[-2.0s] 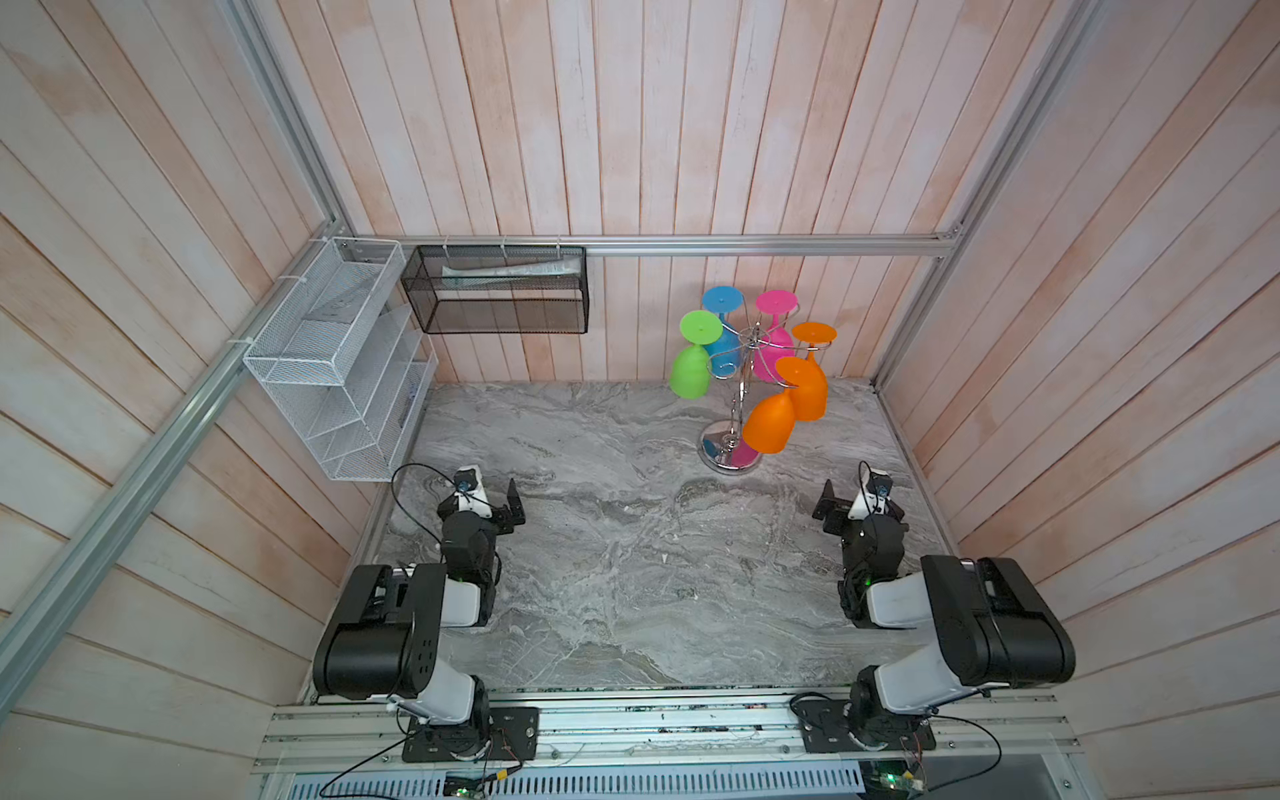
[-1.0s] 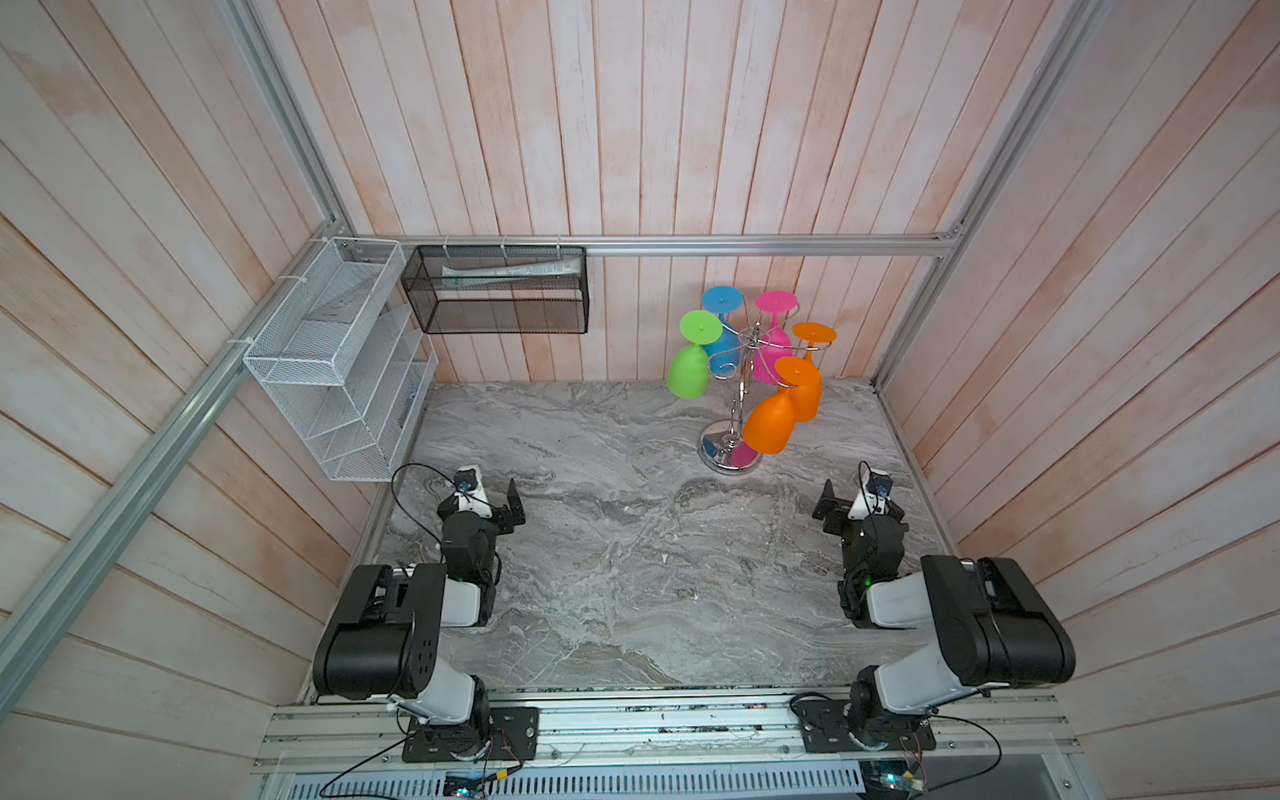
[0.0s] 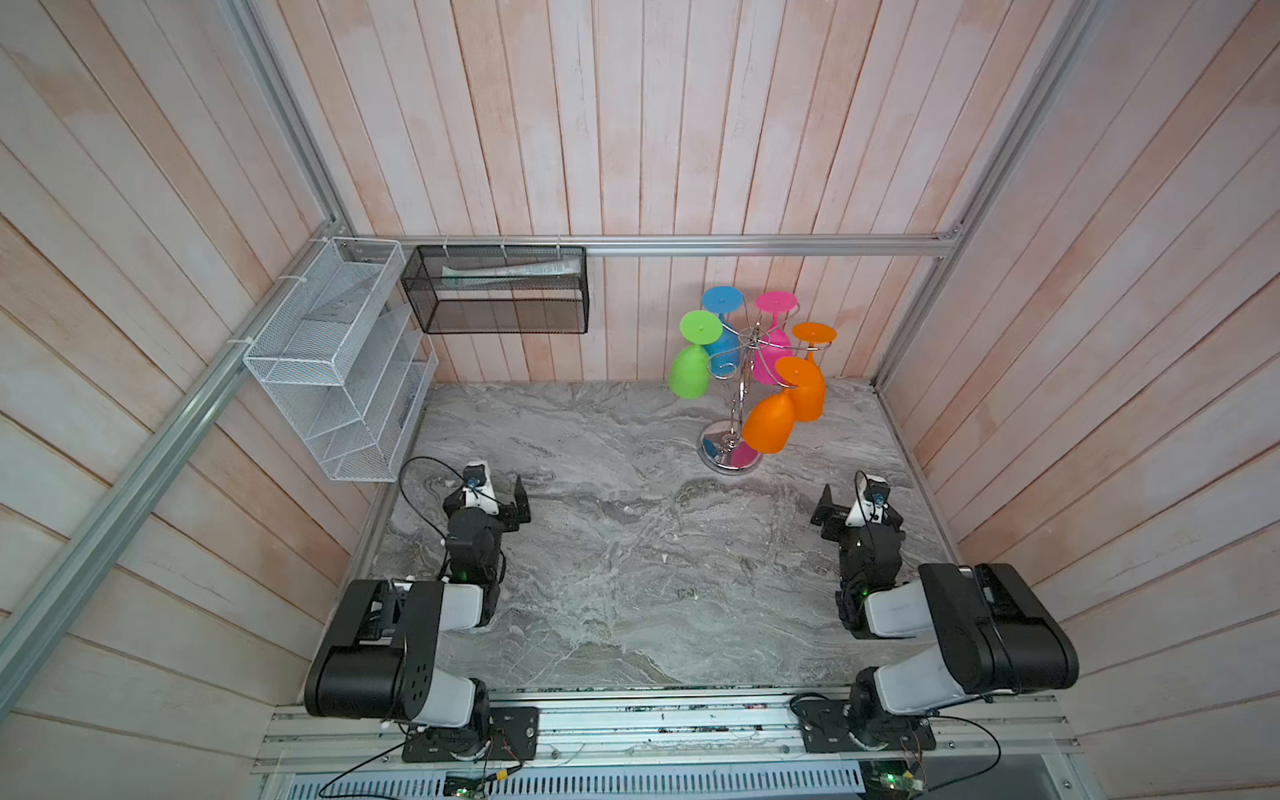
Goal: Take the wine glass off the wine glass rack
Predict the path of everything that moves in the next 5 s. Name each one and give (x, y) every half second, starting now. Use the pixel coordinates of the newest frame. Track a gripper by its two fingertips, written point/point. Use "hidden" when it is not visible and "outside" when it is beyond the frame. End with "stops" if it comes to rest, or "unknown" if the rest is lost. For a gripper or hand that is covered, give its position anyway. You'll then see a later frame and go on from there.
robot's left gripper: (469, 483)/(519, 479) (494, 412)/(551, 416) (583, 417)/(634, 448) (613, 442)/(661, 480) (630, 436)/(678, 476) (627, 457)/(671, 501) stops
robot's right gripper: (828, 488)/(878, 499) (849, 476)/(899, 494) (886, 410)/(933, 436) (835, 386)/(863, 408) (835, 377)/(844, 401) (823, 366)/(824, 387) (819, 364)/(819, 380) (815, 365)/(813, 376) stops

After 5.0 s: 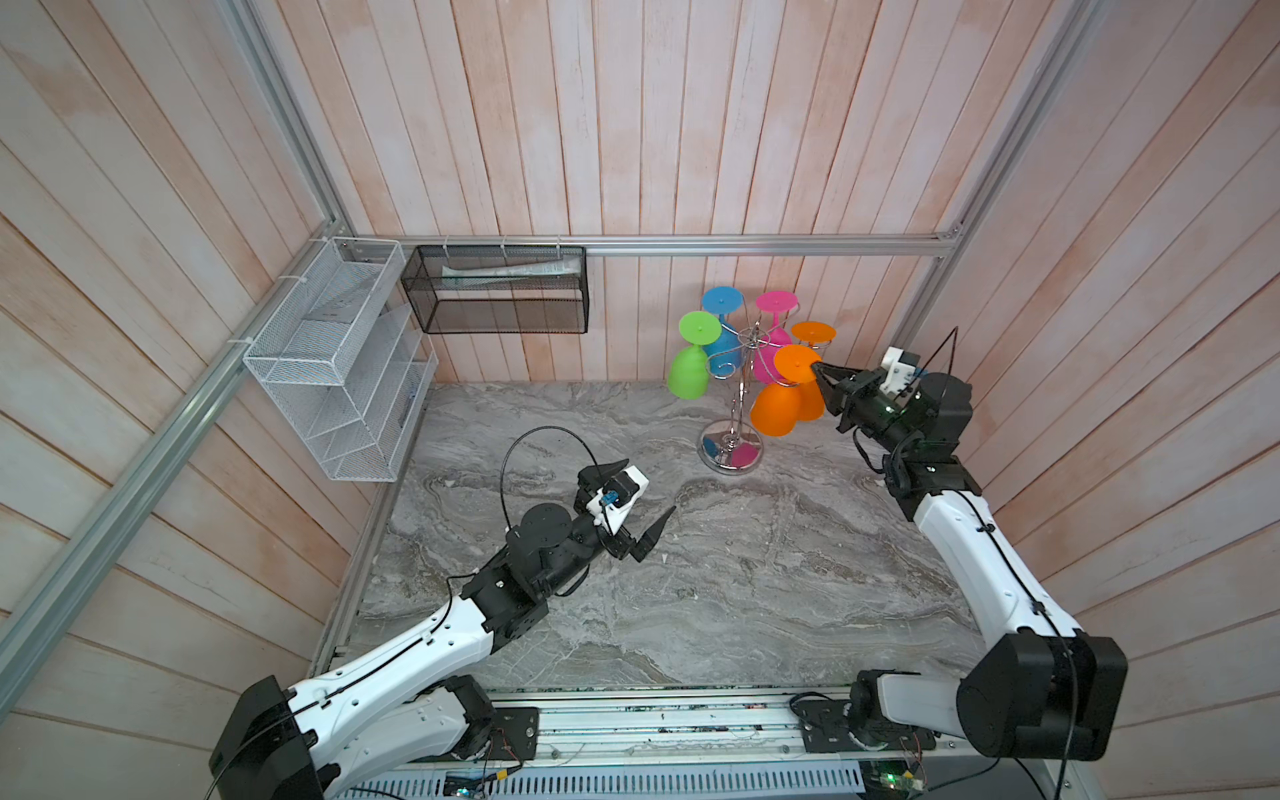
orange wine glass: (784, 392) (771, 402) (769, 399) (773, 388) (786, 381) (805, 392) (817, 440) (802, 507) (744, 554) (720, 544) (702, 522)
robot's left gripper: (629, 462)/(673, 508) (631, 463)/(674, 509) (633, 465)/(676, 511) (635, 466)/(677, 513) (636, 467)/(679, 515) (639, 469)/(681, 517) (647, 476)/(687, 525) (651, 483)/(689, 530) (647, 462)/(692, 503) (612, 527)/(658, 529) (610, 557)/(646, 538)
robot's right gripper: (813, 365)/(813, 366) (804, 375)/(804, 376) (790, 372)/(790, 373) (797, 358)/(797, 359) (809, 353)/(808, 354) (834, 362)/(834, 363) (849, 420)/(849, 421) (805, 502)/(805, 502) (734, 546)/(735, 546) (694, 562)/(696, 562) (670, 560)/(671, 559)

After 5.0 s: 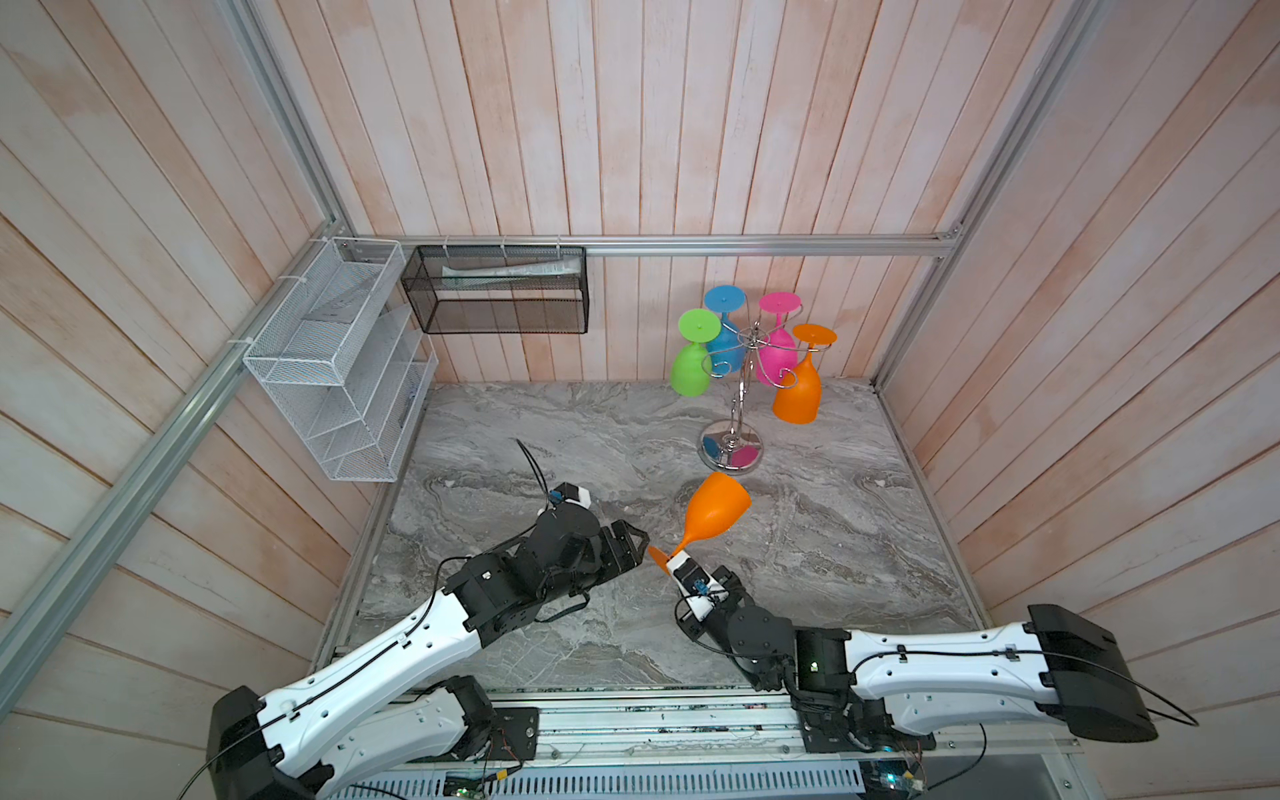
orange wine glass: (702, 522) (689, 519) (677, 517) (666, 517) (655, 516) (638, 516) (628, 520) (624, 528) (616, 532) (604, 529) (596, 516)
robot's left gripper: (610, 557)/(646, 538) (611, 560)/(633, 530) (621, 579)/(635, 555) (625, 565)/(630, 554) (621, 554)/(621, 552) (591, 540)/(591, 539) (583, 538)/(583, 537) (585, 537)/(586, 536) (580, 540)/(580, 540) (572, 543)/(573, 542) (568, 539)/(568, 539)
robot's right gripper: (670, 560)/(671, 559) (650, 572)/(651, 571) (642, 569)/(642, 568) (632, 570)/(633, 569) (626, 571)/(627, 570) (623, 578)/(651, 547) (651, 552)/(679, 529) (624, 521)/(646, 504) (602, 520)/(618, 509) (589, 520)/(603, 512) (578, 512)/(579, 511)

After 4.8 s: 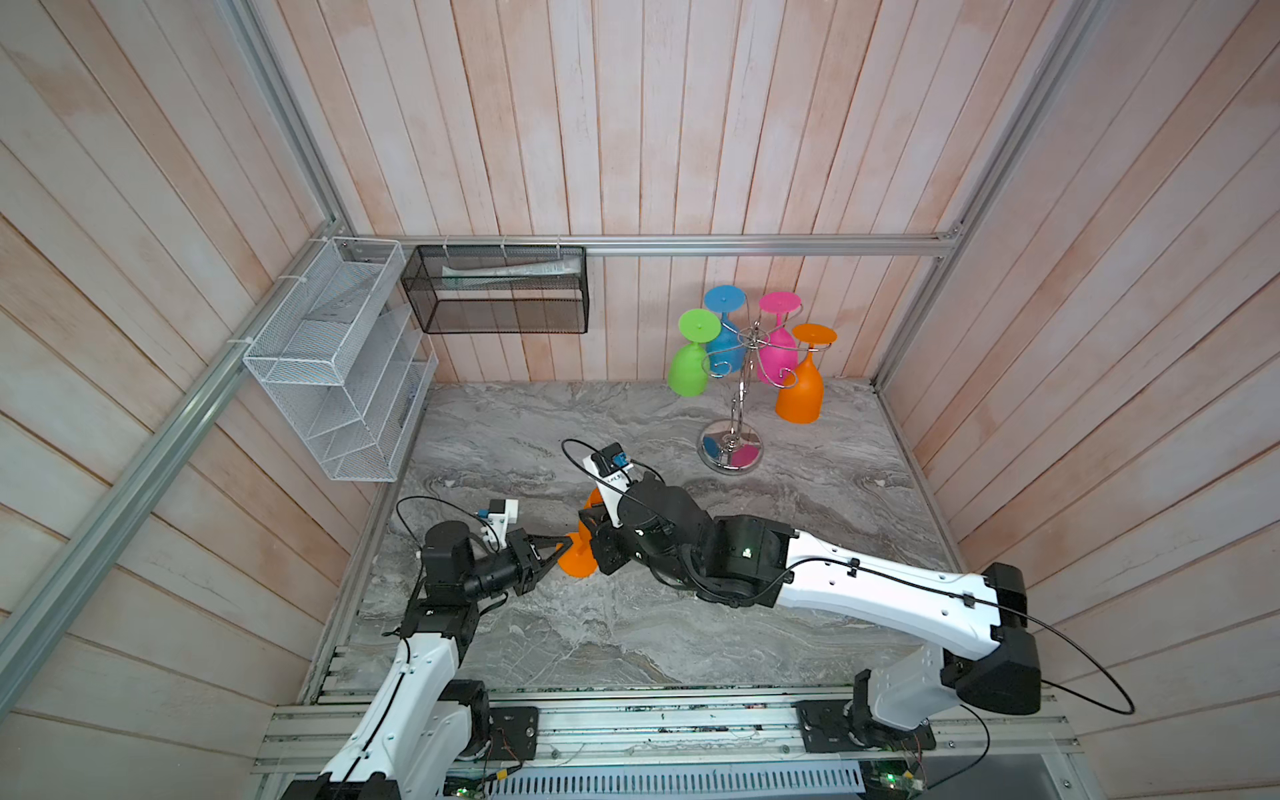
orange wine glass: (596, 528) (596, 498) (616, 444) (605, 434) stops
robot's left gripper: (571, 543)/(571, 542) (564, 552)/(571, 535) (553, 562)/(572, 533) (545, 558)/(570, 534) (548, 557)/(572, 535) (550, 556)/(574, 534) (550, 555)/(574, 534) (552, 555)/(576, 535) (552, 555)/(576, 535) (544, 548)/(570, 531) (553, 522)/(588, 517)
robot's right gripper: (581, 515)/(586, 511) (585, 494)/(586, 494) (605, 437)/(606, 436) (583, 423)/(584, 423) (594, 422)/(595, 422) (594, 422)/(594, 422) (594, 425)/(595, 425) (587, 426)/(601, 422) (567, 403)/(596, 392) (607, 354)/(646, 342) (780, 351)/(817, 355)

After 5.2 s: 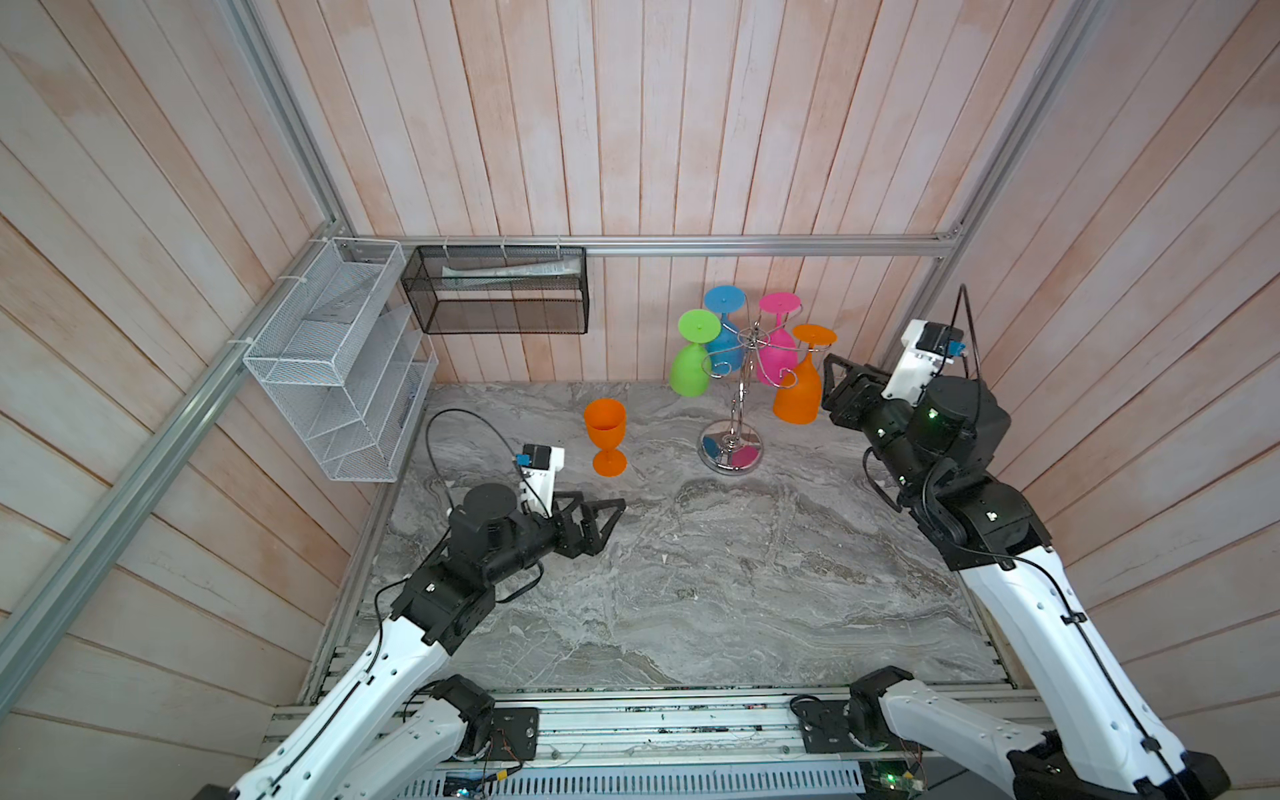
robot's left gripper: (584, 494)/(624, 504) (657, 450)/(703, 490) (644, 461)/(690, 502) (635, 454)/(683, 493) (620, 427)/(672, 450) (639, 387)/(682, 382) (662, 360)/(681, 340) (678, 333)/(691, 314) (684, 329)/(691, 319) (695, 319)/(697, 317) (693, 321)/(694, 320)
robot's right gripper: (828, 358)/(860, 367) (877, 360)/(891, 375) (850, 352)/(855, 366) (848, 334)/(852, 348) (851, 361)/(857, 372) (757, 456)/(771, 456) (725, 524)/(742, 517) stops

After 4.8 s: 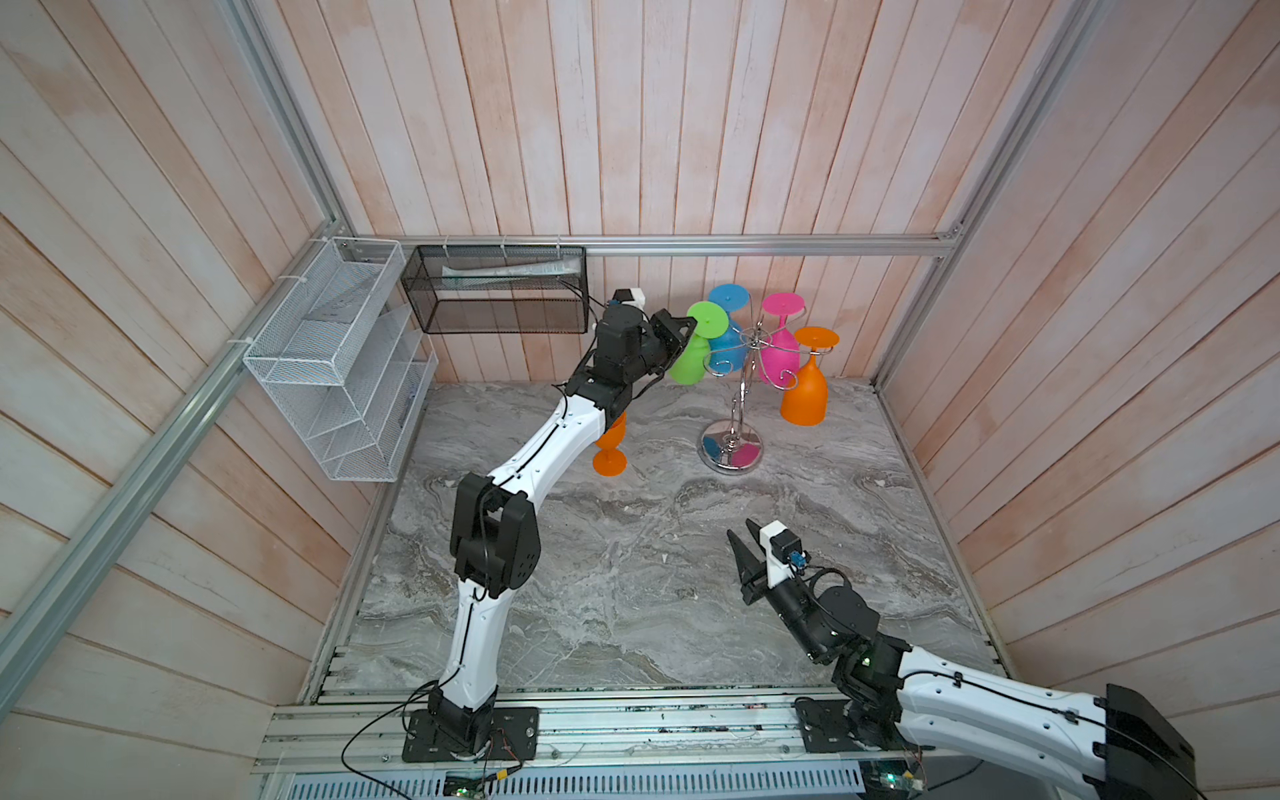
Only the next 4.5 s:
green wine glass: (692, 346) (690, 346) (685, 341) (684, 332) (689, 324) (697, 327) (701, 342) (689, 350) (662, 358) (630, 365)
robot's left gripper: (694, 321)/(695, 320) (690, 320)/(691, 319) (678, 315)/(679, 314) (681, 299)/(682, 298) (686, 296)/(686, 295) (695, 302)/(696, 301) (704, 322)/(705, 321) (689, 324)/(690, 324) (664, 340)/(665, 340) (626, 352)/(627, 352)

